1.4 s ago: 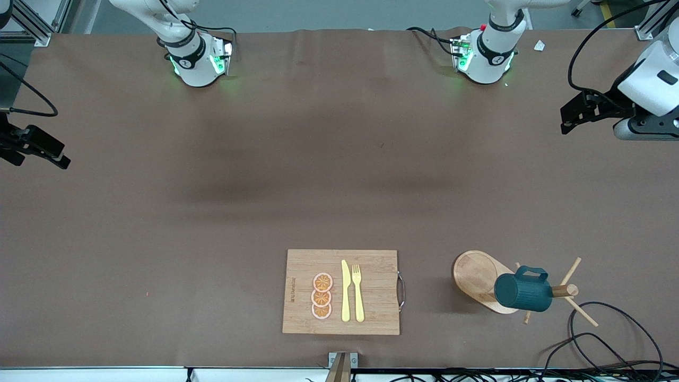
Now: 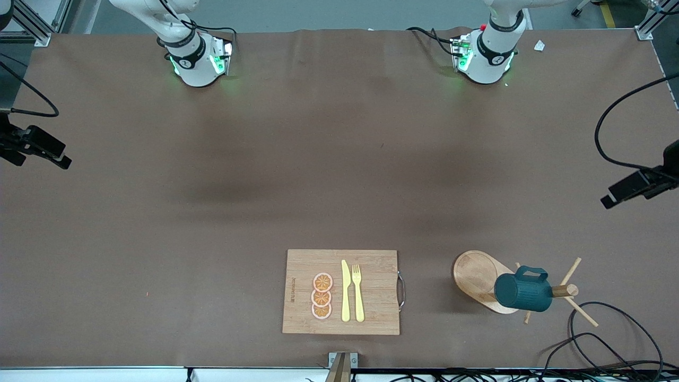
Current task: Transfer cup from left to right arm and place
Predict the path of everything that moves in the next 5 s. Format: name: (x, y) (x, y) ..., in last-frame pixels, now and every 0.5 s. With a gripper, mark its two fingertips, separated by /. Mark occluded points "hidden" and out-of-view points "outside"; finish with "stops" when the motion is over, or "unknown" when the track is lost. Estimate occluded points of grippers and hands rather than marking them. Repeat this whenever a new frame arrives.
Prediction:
robot's left gripper: (605, 206)/(641, 197) (608, 229)/(633, 215) (601, 245)/(622, 227) (595, 259)/(611, 238) (574, 279)/(580, 251) (546, 291)/(547, 260) (538, 292)/(533, 259) (534, 293)/(526, 259) (535, 295)/(526, 261) (537, 299)/(526, 266) (530, 304)/(519, 272)

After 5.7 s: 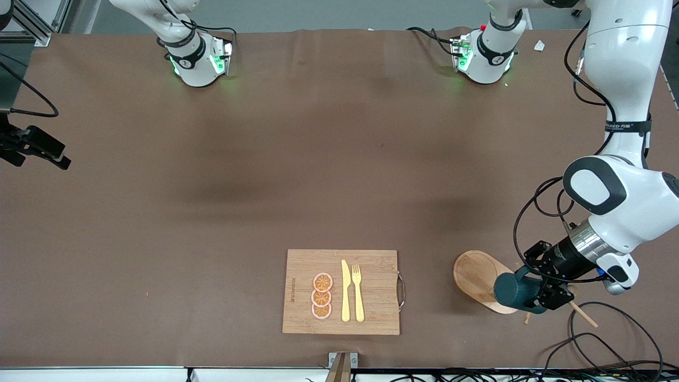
dark teal cup: (522, 292) (522, 292) (518, 292) (515, 292) (475, 278) (425, 258) (378, 238) (343, 220) (323, 211) (308, 206) (300, 200)
robot's left gripper: (527, 305)/(518, 277) (527, 306)/(518, 278) (525, 306)/(516, 279) (521, 305)/(510, 277) (483, 293)/(477, 265) (419, 269)/(427, 246) (364, 241)/(383, 225) (326, 217)/(351, 209) (305, 204)/(331, 201) (295, 202)/(320, 201) (288, 195)/(313, 195)

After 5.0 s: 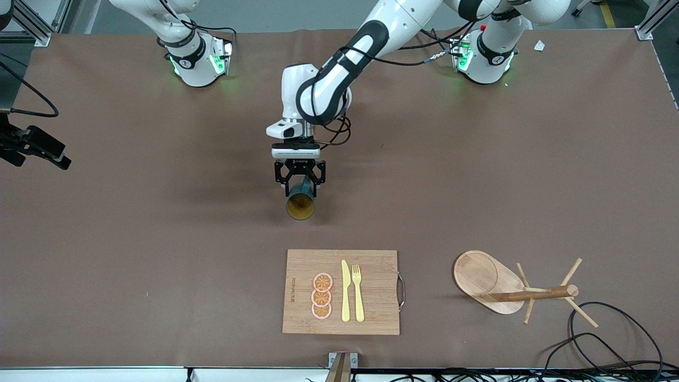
dark teal cup: (300, 201) (298, 192) (298, 188) (297, 184) (297, 181) (297, 181) (297, 181) (297, 181) (297, 181) (297, 181) hidden
robot's left gripper: (289, 195)/(313, 196) (288, 187)/(311, 187) (285, 181)/(311, 182) (278, 159)/(304, 159) (273, 143)/(301, 140) (279, 149)/(310, 142) (334, 192)/(365, 175) (425, 249)/(453, 226) (493, 267)/(523, 245) (550, 250)/(588, 234) (557, 225)/(600, 216)
robot's right gripper: (24, 163)/(67, 166) (24, 163)/(67, 166) (24, 163)/(67, 166) (24, 163)/(67, 166) (24, 163)/(68, 166) (52, 175)/(92, 177) (131, 199)/(166, 205) (204, 197)/(235, 208) (274, 182)/(302, 195) (292, 172)/(318, 186) (300, 179)/(318, 189)

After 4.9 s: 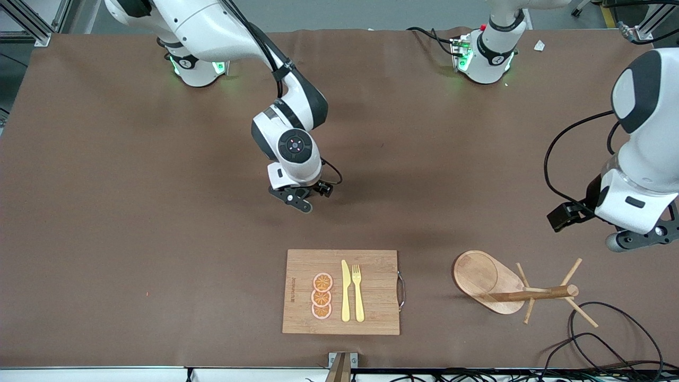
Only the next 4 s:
dark teal cup: hidden hidden hidden (220, 233) (170, 253) (157, 256) stops
robot's left gripper: (556, 228)/(598, 218) (568, 221)/(608, 213) (567, 194)/(611, 194) (554, 166)/(599, 168) (555, 150)/(601, 152) (555, 146)/(600, 148) (557, 143)/(602, 142) (560, 136)/(605, 136) (561, 134)/(606, 133)
robot's right gripper: (299, 178)/(320, 189) (305, 184)/(307, 185) (290, 193)/(291, 194) (226, 227)/(227, 227) (173, 247)/(174, 247) (161, 245)/(162, 245) (160, 244)/(165, 242) (124, 257)/(154, 247) (88, 235)/(126, 232)

